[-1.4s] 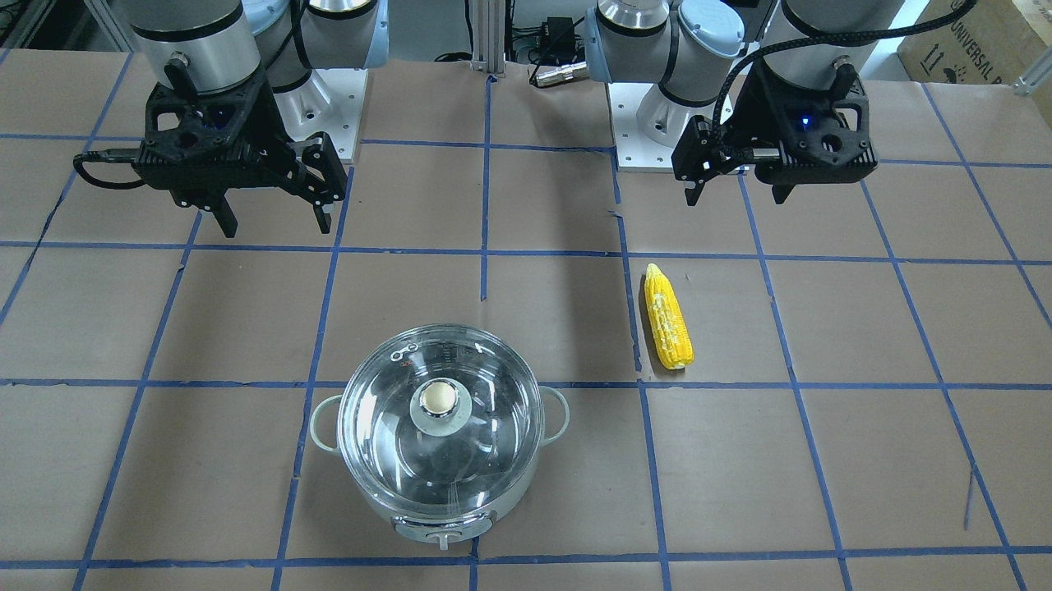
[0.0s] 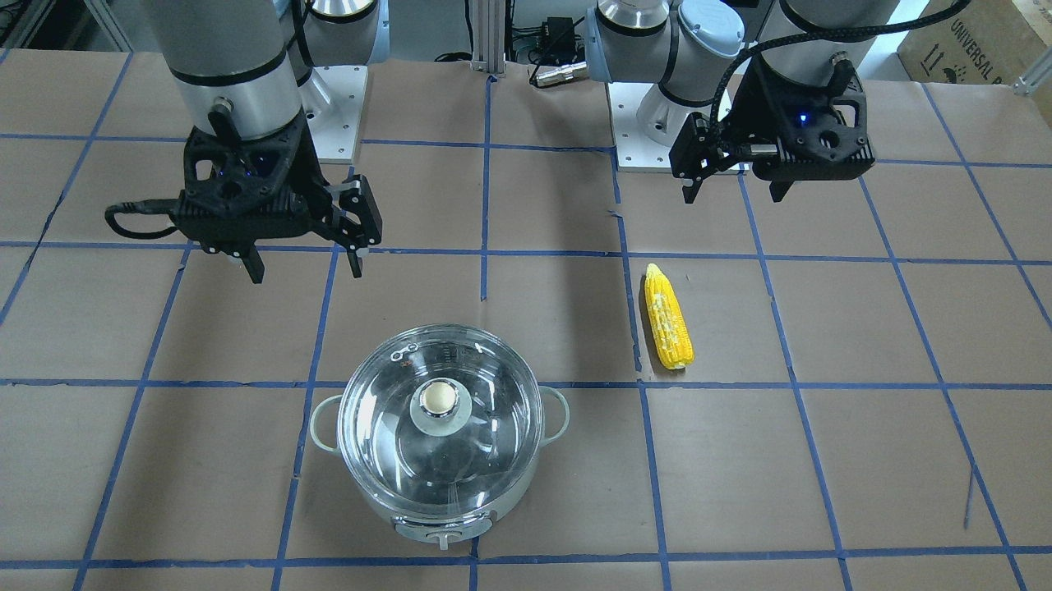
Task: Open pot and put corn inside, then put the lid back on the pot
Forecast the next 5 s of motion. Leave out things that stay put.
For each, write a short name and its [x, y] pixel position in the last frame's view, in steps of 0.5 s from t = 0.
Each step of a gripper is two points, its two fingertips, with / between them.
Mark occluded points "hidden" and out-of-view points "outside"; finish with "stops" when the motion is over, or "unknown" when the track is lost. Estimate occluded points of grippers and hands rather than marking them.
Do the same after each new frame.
robot's right gripper: [357, 275]/[267, 279] [417, 342]/[330, 348] [444, 360]/[363, 370] [457, 362]/[379, 372] [467, 367]/[391, 378] [470, 375]/[395, 386] [467, 385]/[399, 394] [472, 400]/[406, 411] [479, 406]/[417, 416] [478, 400]/[417, 410] [476, 397]/[417, 407]

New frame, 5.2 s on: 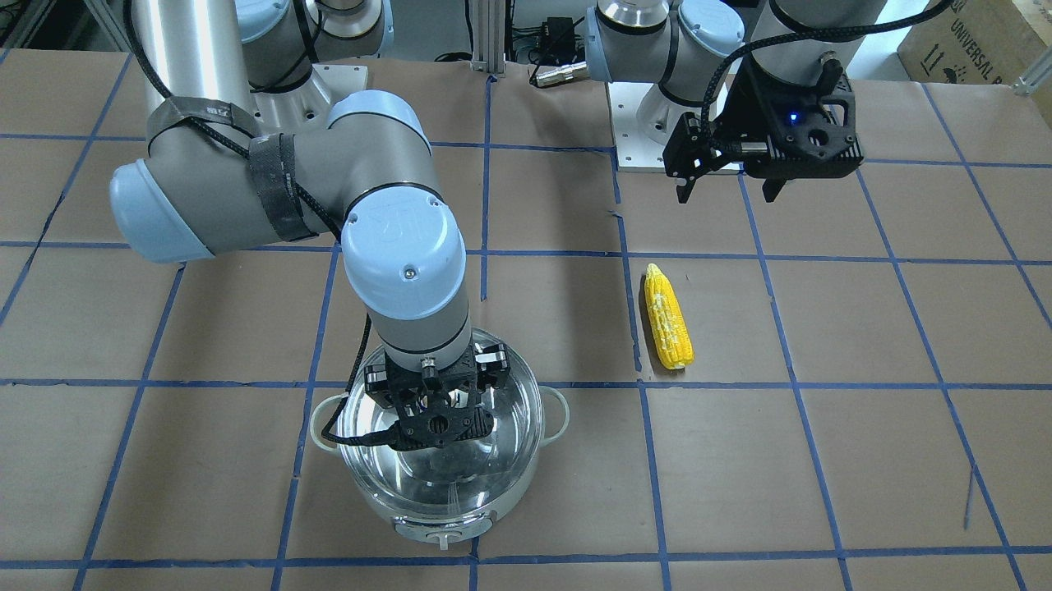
glass pot lid: [439, 417] [437, 418] [436, 418] [409, 423] [293, 401] [168, 375] [106, 365] stops
yellow corn cob: [667, 318] [667, 318] [667, 318] [667, 318] [667, 318] [667, 318] [667, 318] [667, 318] [668, 318] [655, 325] [614, 351]
robot's left gripper: [763, 197]/[684, 198] [763, 197]/[685, 198] [763, 197]/[685, 198] [763, 197]/[685, 198] [761, 206]/[685, 207] [744, 281]/[677, 279] [734, 325]/[674, 319] [704, 330]/[650, 325] [688, 339]/[651, 336] [680, 341]/[660, 339] [663, 369]/[644, 368]
robot's right gripper: [475, 395]/[417, 405] [469, 392]/[421, 400] [463, 395]/[422, 401] [431, 397]/[387, 404] [306, 378]/[255, 384] [150, 340]/[93, 339] [118, 332]/[62, 330] stops

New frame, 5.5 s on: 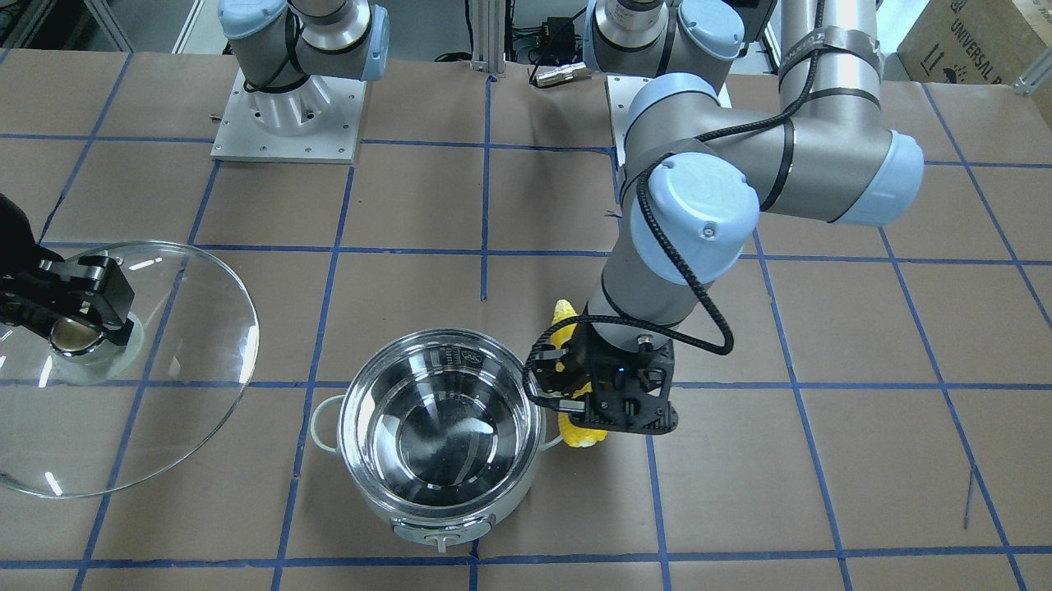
glass pot lid: [105, 368] [107, 370] [110, 372] [122, 377] [214, 399] [305, 421] [358, 428] [401, 432] [424, 434] stops
yellow corn cob: [574, 376] [522, 397] [471, 418] [425, 437] stops
robot's left gripper: [590, 401]/[566, 399] [505, 428]/[479, 424] [483, 441]/[453, 435] [509, 444]/[436, 430] [597, 418]/[519, 408] [740, 283]/[660, 281] [769, 202]/[687, 200] [776, 230]/[692, 226] [777, 228]/[693, 220] [777, 223]/[693, 216] [794, 215]/[710, 213]
robot's right gripper: [125, 336]/[69, 334] [127, 339]/[71, 337] [129, 340]/[73, 338] [132, 344]/[76, 342] [218, 357]/[162, 358] [337, 391]/[286, 395] [387, 401]/[339, 406] [438, 402]/[393, 408] [447, 407]/[403, 415] stops

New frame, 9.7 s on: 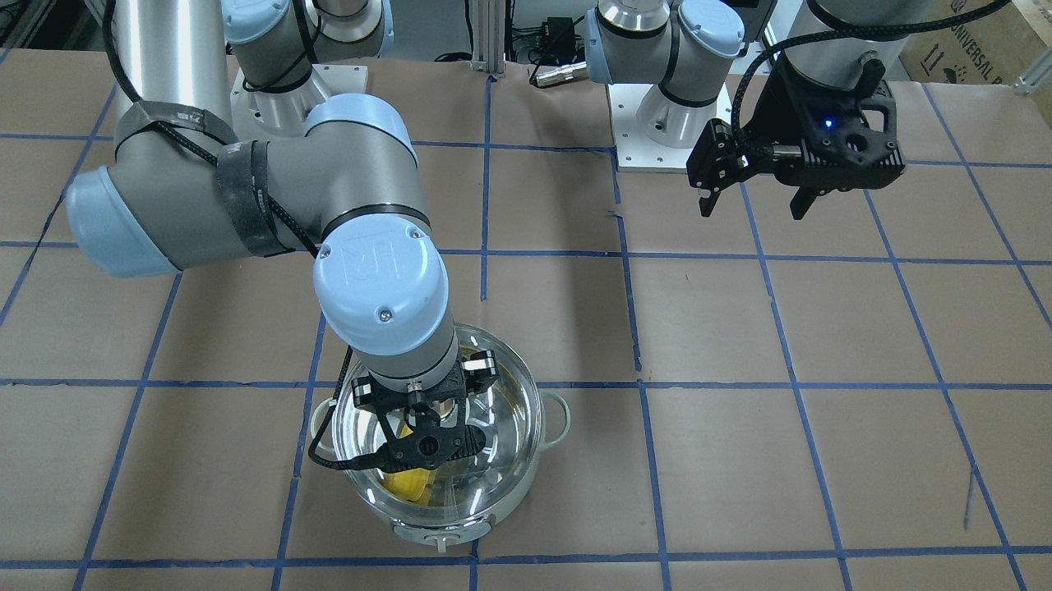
robot's right gripper: [457, 397]/[416, 406] [456, 399]/[416, 408] [456, 395]/[415, 403] [455, 391]/[415, 399] [456, 392]/[415, 400] [459, 394]/[404, 405] [411, 406]/[339, 418] [329, 351]/[249, 363] [291, 259]/[212, 270] [283, 211]/[191, 219] [257, 214]/[161, 216]

